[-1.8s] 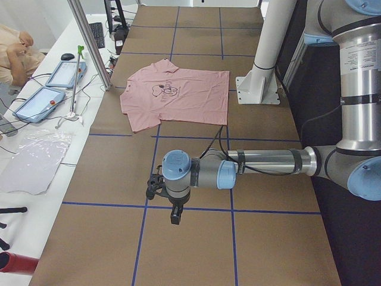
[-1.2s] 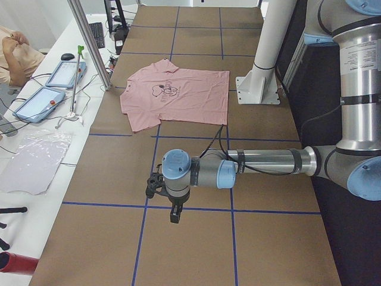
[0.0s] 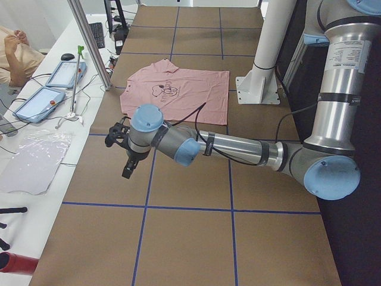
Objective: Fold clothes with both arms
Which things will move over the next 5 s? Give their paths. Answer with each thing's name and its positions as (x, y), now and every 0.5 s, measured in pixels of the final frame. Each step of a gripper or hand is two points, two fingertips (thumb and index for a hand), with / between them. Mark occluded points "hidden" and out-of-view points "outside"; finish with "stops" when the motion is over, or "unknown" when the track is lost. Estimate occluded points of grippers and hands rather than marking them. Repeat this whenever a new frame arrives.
hand on the left: (15, 36)/(19, 39) (15, 36)/(19, 39) (14, 36)/(19, 39) (14, 37)/(19, 40) (14, 37)/(18, 40) (14, 37)/(18, 39) (15, 37)/(20, 40) (18, 38)/(23, 41) (21, 39)/(26, 42) stops
hand on the right: (17, 34)/(15, 32) (19, 32)/(20, 30) (20, 31)/(23, 28) (19, 29)/(22, 25) (19, 28)/(21, 24) (20, 28)/(23, 24) (19, 29)/(22, 25) (18, 30)/(19, 25) (16, 31)/(16, 26) stops
robot's left gripper: (130, 178)/(140, 159) (106, 148)/(121, 133) (124, 125)/(139, 114) (130, 121)/(143, 110) stops
robot's right gripper: (178, 3)/outside (171, 3)/outside (166, 21)/(165, 16) (160, 45)/(162, 40) (162, 57)/(163, 53) (163, 60)/(165, 57) (164, 61)/(165, 58) (163, 60)/(163, 60) (159, 60)/(159, 60) (156, 63)/(156, 63) (158, 68)/(158, 68)

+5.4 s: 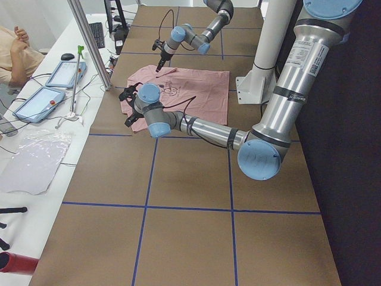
hand on the right: (16, 32)/(16, 27) (17, 33)/(17, 28) (17, 34)/(18, 29) (18, 35)/(20, 31) (19, 34)/(22, 30) (19, 30)/(22, 26) (20, 26)/(23, 23) (19, 27)/(20, 23) (17, 28)/(17, 24) stops
robot's left gripper: (130, 124)/(143, 113) (129, 129)/(138, 119) (133, 128)/(137, 120) (131, 130)/(133, 124) (132, 132)/(134, 127) (134, 131)/(135, 129) (133, 123)/(133, 123) (138, 110)/(138, 110) (146, 98)/(146, 98) (144, 97)/(144, 97) (149, 97)/(151, 89)
robot's right gripper: (156, 72)/(159, 68) (154, 62)/(156, 55) (159, 42)/(159, 36) (161, 39)/(161, 34) (161, 39)/(161, 34) (160, 39)/(161, 33) (160, 39)/(161, 33) (160, 39)/(161, 34) (161, 39)/(161, 34) (161, 40)/(161, 35) (164, 42)/(164, 37)

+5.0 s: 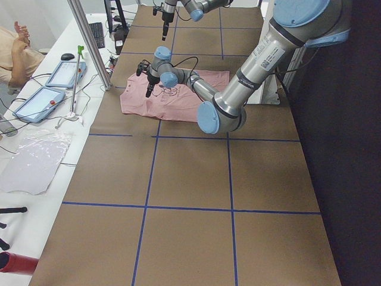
hand on the left: (21, 39)/(26, 42) (21, 38)/(26, 40) (21, 37)/(26, 39) (20, 36)/(25, 38) (20, 35)/(24, 37) (19, 35)/(24, 37) (19, 35)/(24, 37) (18, 35)/(23, 37) (16, 34)/(21, 36) stops
hand on the right: (17, 29)/(16, 22) (17, 30)/(15, 25) (17, 31)/(15, 28) (16, 32)/(14, 29) (16, 33)/(14, 30) (17, 35)/(16, 32) (17, 36)/(15, 33) (17, 36)/(14, 34) (17, 36)/(14, 34) (17, 35)/(14, 33) (17, 33)/(15, 30)
robot's left gripper: (149, 96)/(152, 88) (165, 95)/(170, 84) (190, 104)/(193, 91) (210, 116)/(210, 107) (220, 124)/(220, 115) (224, 125)/(224, 118) (224, 126)/(224, 120) (225, 125)/(225, 121) stops
robot's right gripper: (165, 43)/(165, 38) (187, 55)/(188, 50) (215, 62)/(217, 57) (223, 65)/(225, 60) (223, 65)/(225, 60) (224, 65)/(226, 60) (224, 65)/(226, 60) (224, 65)/(226, 60) (224, 65)/(226, 60) (224, 65)/(226, 61) (225, 69)/(228, 66)

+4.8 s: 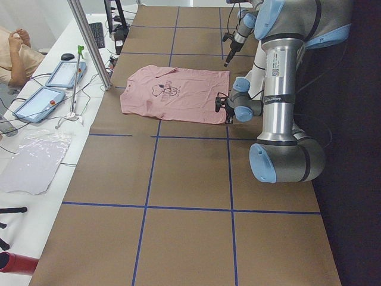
pink printed T-shirt: (177, 95) (177, 95) (177, 95) (177, 95) (177, 95) (177, 95) (177, 95) (177, 95) (177, 94) (182, 93) (188, 92)
hand on the left: (14, 33)/(18, 35) (14, 35)/(19, 37) (15, 36)/(20, 39) (16, 37)/(21, 39) (17, 37)/(22, 39) (19, 38)/(24, 40) (20, 38)/(25, 40) (20, 37)/(25, 39) stops
hand on the right: (17, 35)/(14, 32) (17, 31)/(17, 27) (17, 27)/(19, 23) (18, 28)/(20, 24) (18, 29)/(21, 24) (18, 31)/(19, 26) (18, 32)/(17, 25) (17, 31)/(14, 22) (17, 31)/(14, 22) (18, 35)/(16, 28) (20, 38)/(18, 33)
robot's left gripper: (226, 123)/(226, 123) (226, 123)/(226, 122) (227, 122)/(227, 122) (227, 122)/(227, 122) (227, 122)/(227, 122) (227, 122)/(227, 122) (227, 122)/(227, 121) (227, 121)/(227, 121) (229, 114)/(229, 114) (238, 94)/(238, 93) (242, 75)/(242, 75)
robot's right gripper: (224, 67)/(227, 63) (226, 71)/(229, 68) (228, 73)/(230, 70) (228, 73)/(230, 71) (227, 73)/(229, 71) (227, 73)/(229, 71) (228, 73)/(228, 72) (228, 72)/(228, 72) (226, 69)/(226, 68) (229, 48)/(229, 48) (232, 38)/(232, 38)

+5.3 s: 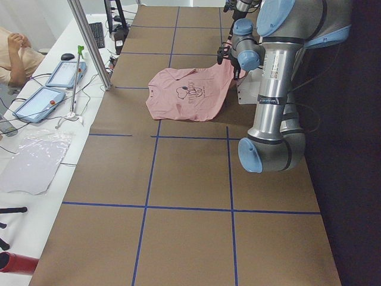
pink printed T-shirt: (191, 91) (186, 93) (180, 95) (177, 96) (176, 96) (176, 96) (176, 96) (176, 96) (176, 96) (176, 96) (173, 98)
hand on the right: (20, 41)/(20, 37) (19, 39)/(18, 36) (18, 38)/(16, 35) (18, 36)/(16, 33) (18, 35)/(17, 31) (18, 34)/(20, 29) (19, 34)/(18, 30) (19, 33)/(17, 30) stops
robot's left gripper: (230, 82)/(230, 81) (203, 91)/(203, 91) (181, 95)/(181, 95) (164, 104)/(164, 104) (152, 118)/(153, 116) (149, 120)/(155, 110) (164, 118)/(170, 107) (190, 118)/(193, 107) (198, 119)/(200, 112) (200, 121)/(201, 116) (200, 119)/(200, 118)
robot's right gripper: (225, 42)/(225, 42) (203, 51)/(203, 51) (185, 53)/(185, 52) (170, 59)/(170, 59) (158, 67)/(159, 65) (157, 66)/(160, 60) (162, 59)/(165, 53) (168, 58)/(170, 51) stops

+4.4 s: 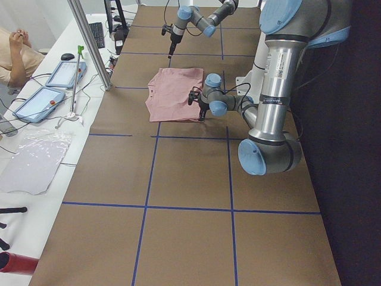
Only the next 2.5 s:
pink printed T-shirt: (176, 96) (174, 97) (172, 99) (166, 101) (159, 104) (153, 107)
robot's left gripper: (200, 121)/(201, 115) (201, 118)/(201, 118) (186, 122)/(186, 122) (150, 126)/(150, 126) (121, 126)/(121, 126) (115, 136)/(117, 135)

